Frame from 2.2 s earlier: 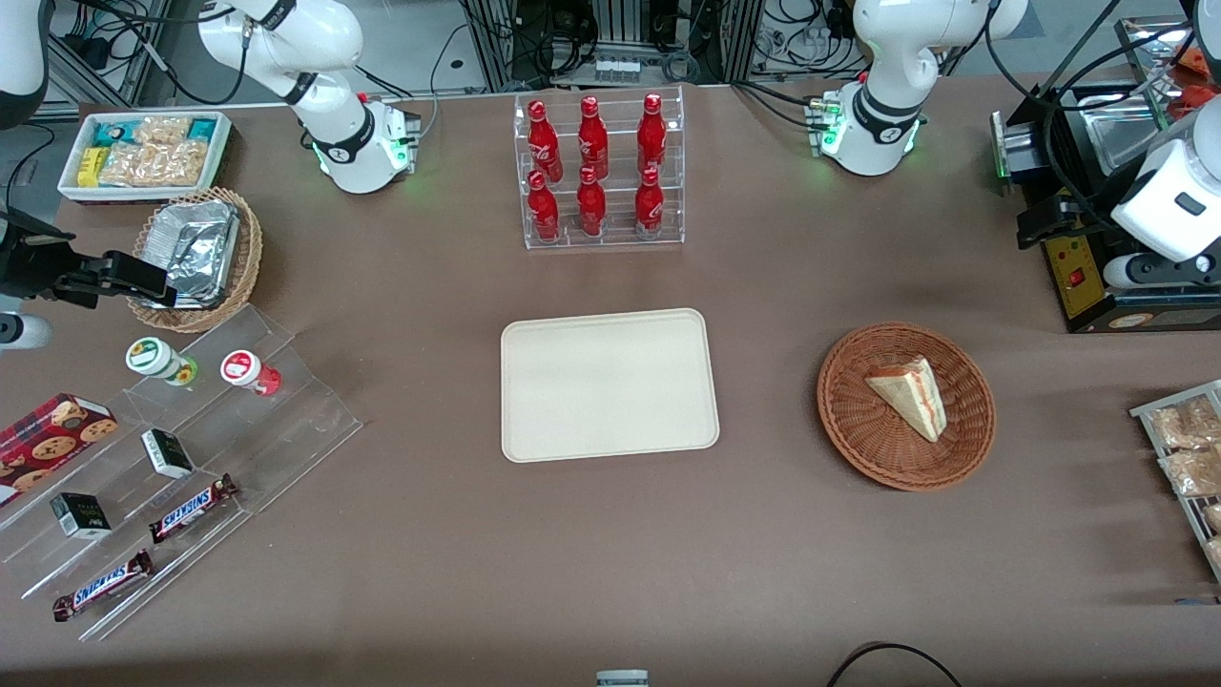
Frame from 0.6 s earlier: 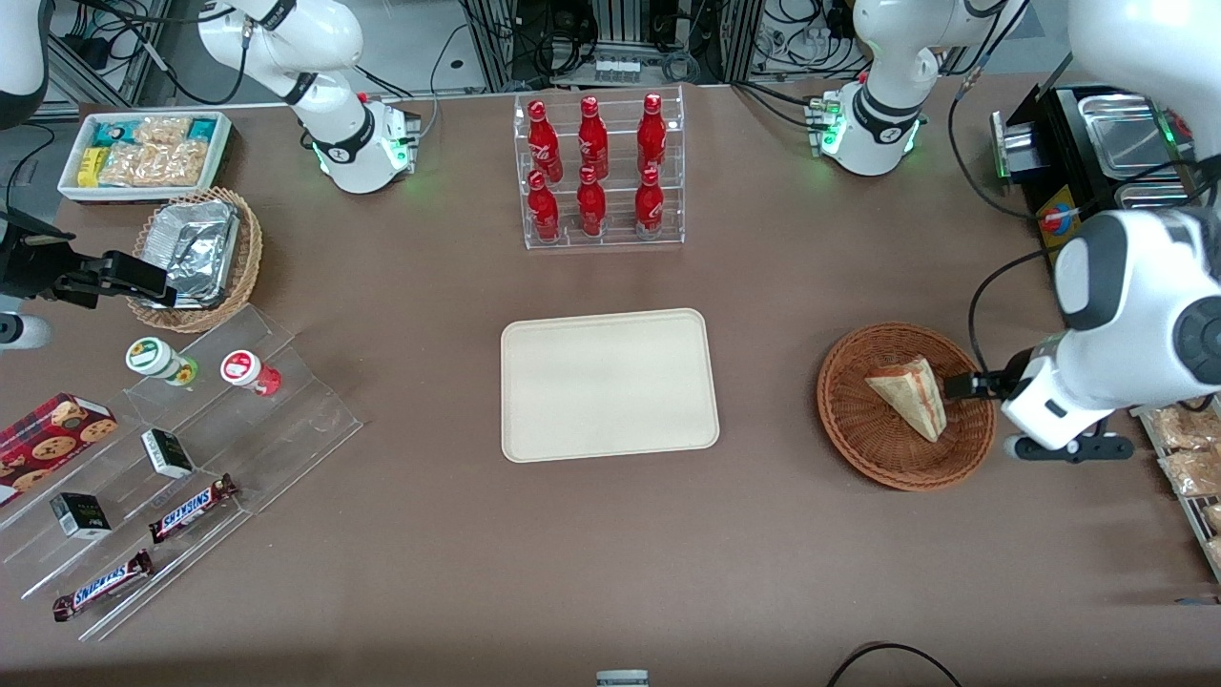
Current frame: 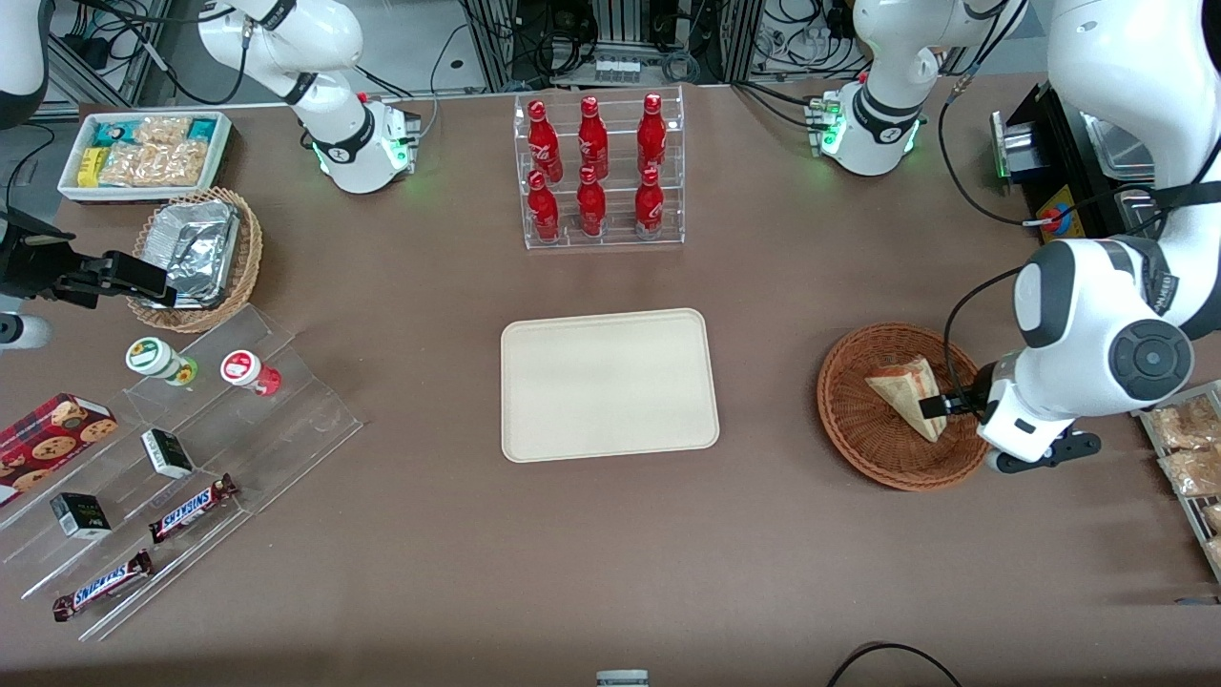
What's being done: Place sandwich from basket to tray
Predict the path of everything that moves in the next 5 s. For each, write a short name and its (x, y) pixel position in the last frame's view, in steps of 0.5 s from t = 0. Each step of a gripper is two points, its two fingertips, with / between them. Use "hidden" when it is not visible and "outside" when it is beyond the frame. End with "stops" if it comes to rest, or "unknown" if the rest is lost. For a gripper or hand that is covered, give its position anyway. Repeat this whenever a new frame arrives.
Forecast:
triangular sandwich: (912, 395) (912, 398) (912, 399) (912, 399) (905, 398) (876, 394) (847, 390) (786, 391) (698, 395) (650, 392) (637, 391)
gripper: (930, 408)/(987, 393) (911, 402)/(955, 376) (913, 393)/(952, 361) (903, 391)/(940, 359) (896, 395)/(930, 366) (915, 381)/(928, 370) (882, 374)/(891, 370) (776, 375)/(786, 373) (691, 374)/(701, 373) (636, 371)/(646, 370) (628, 372)/(637, 371)

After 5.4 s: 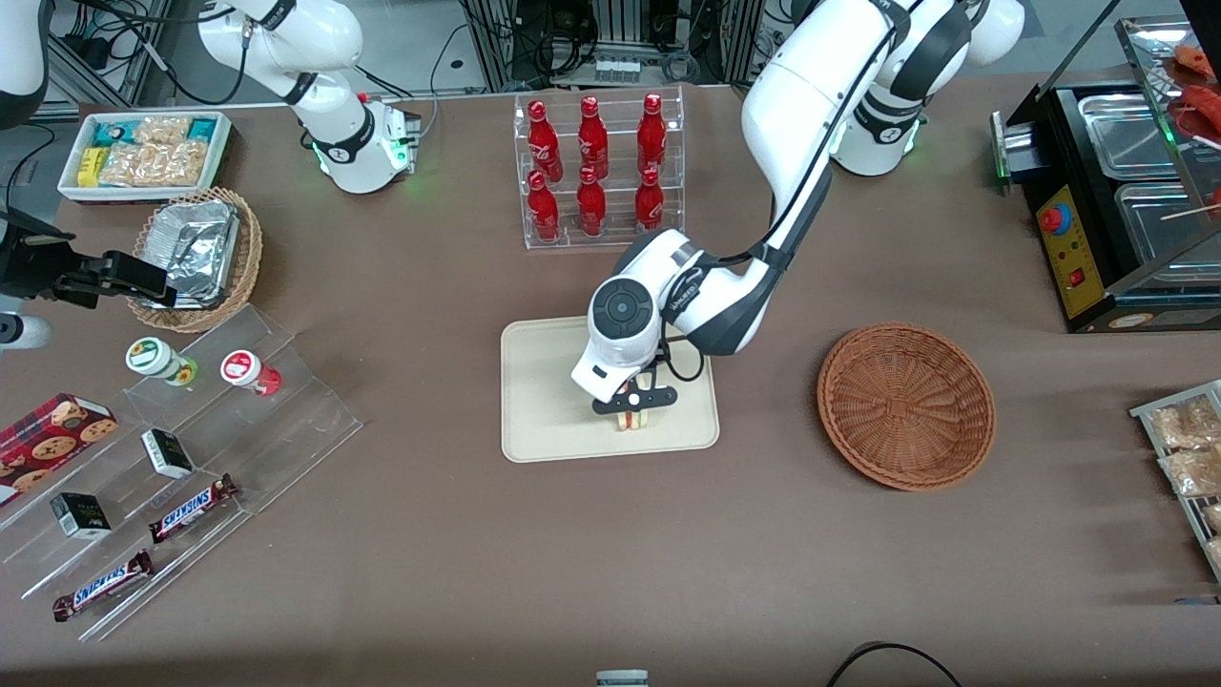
gripper: (626, 370)/(636, 368) (625, 369)/(634, 367) (621, 370)/(640, 366) (600, 372)/(651, 361) (598, 371)/(651, 360) (640, 374)/(701, 366) (749, 376)/(813, 373) (869, 365)/(937, 369) (965, 319)/(1038, 322) (990, 284)/(1063, 287) unknown

